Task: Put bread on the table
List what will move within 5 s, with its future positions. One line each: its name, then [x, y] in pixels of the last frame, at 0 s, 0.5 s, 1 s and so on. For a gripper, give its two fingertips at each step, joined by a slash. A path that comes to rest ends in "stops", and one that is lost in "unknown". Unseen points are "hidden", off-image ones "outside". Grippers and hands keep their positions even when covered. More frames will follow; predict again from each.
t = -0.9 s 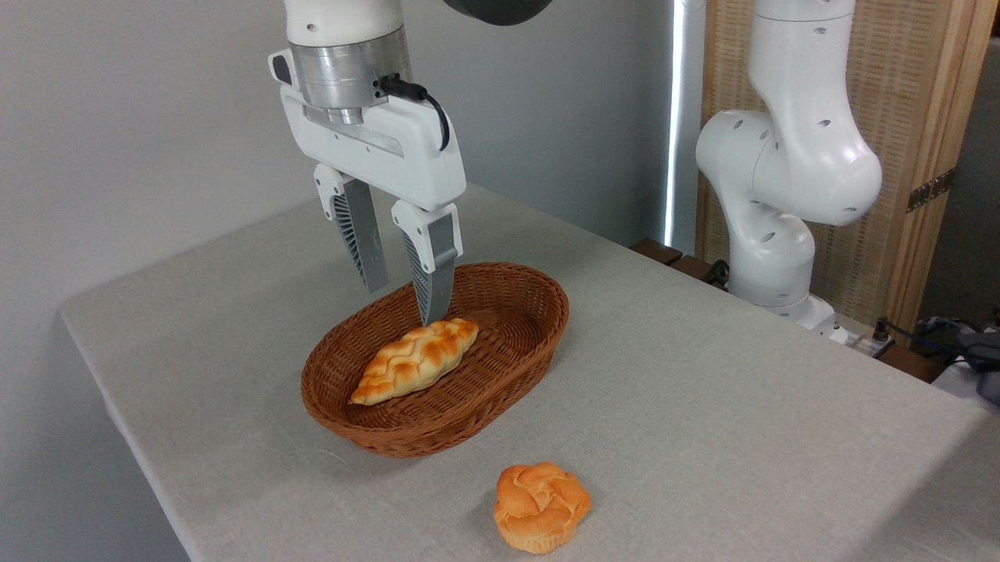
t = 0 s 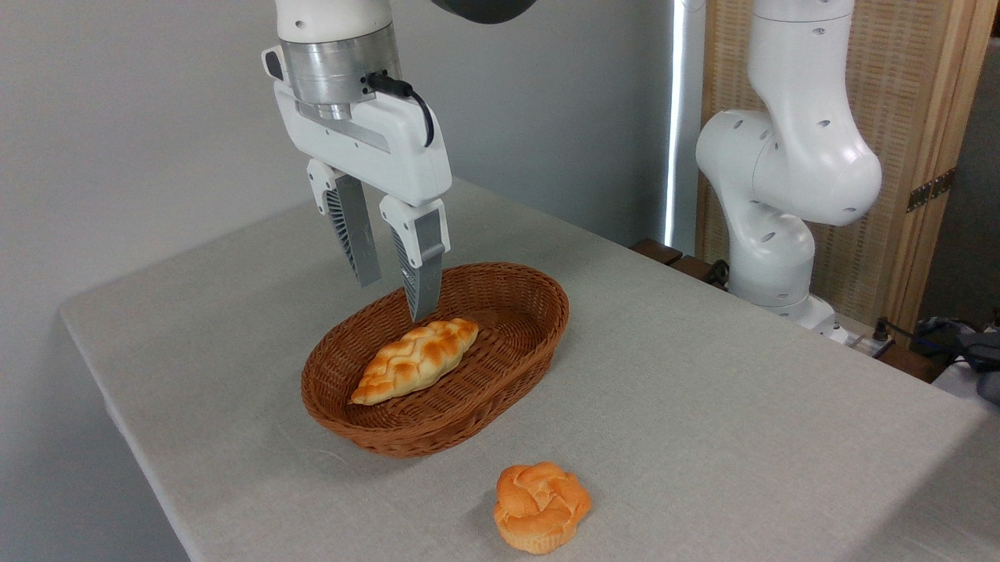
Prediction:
long braided bread: [414, 361] [414, 361] [414, 361] [414, 361] [414, 361] [414, 361] [414, 361] [408, 362] [402, 351] [457, 323] [561, 339]
robot gripper: [367, 284]/[417, 322] [372, 278]/[414, 318] [394, 296]/[436, 335] [397, 327]/[437, 368] [397, 338]/[436, 380] [398, 340]/[433, 378] [400, 342]/[430, 375] [400, 342]/[419, 367] [393, 329]/[415, 356] [445, 301]/[462, 329] [554, 317]/[548, 350]

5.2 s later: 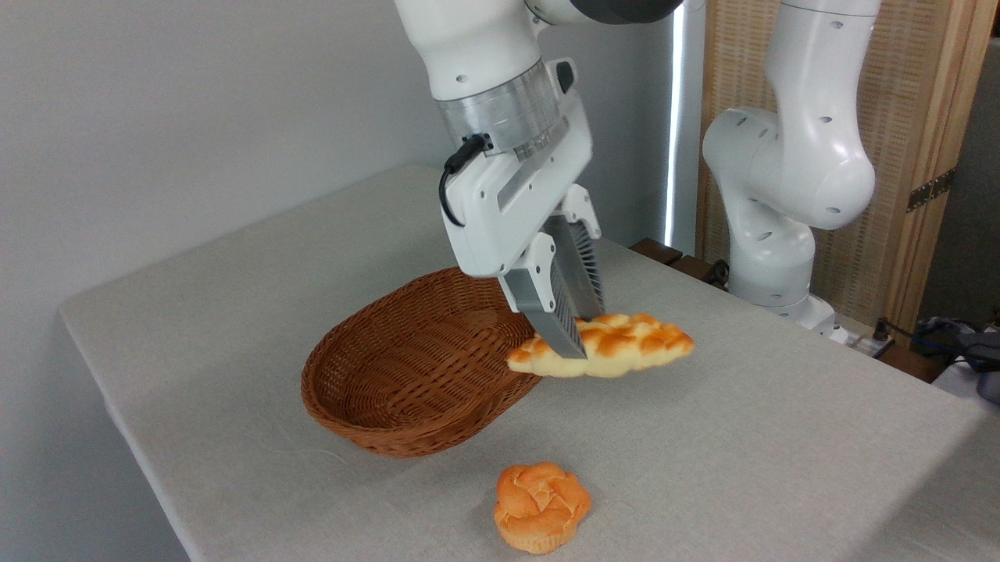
long braided bread: [603, 345] [650, 369] [664, 418] [669, 491] [670, 506] stops
robot gripper: [597, 323]/[583, 359] [648, 338]/[621, 384] [662, 338]/[629, 391] [664, 331]/[624, 393] [549, 288]/[562, 343] [428, 279]/[486, 323] [377, 278]/[431, 317] [358, 262]/[411, 300] [360, 268]/[412, 305] stops

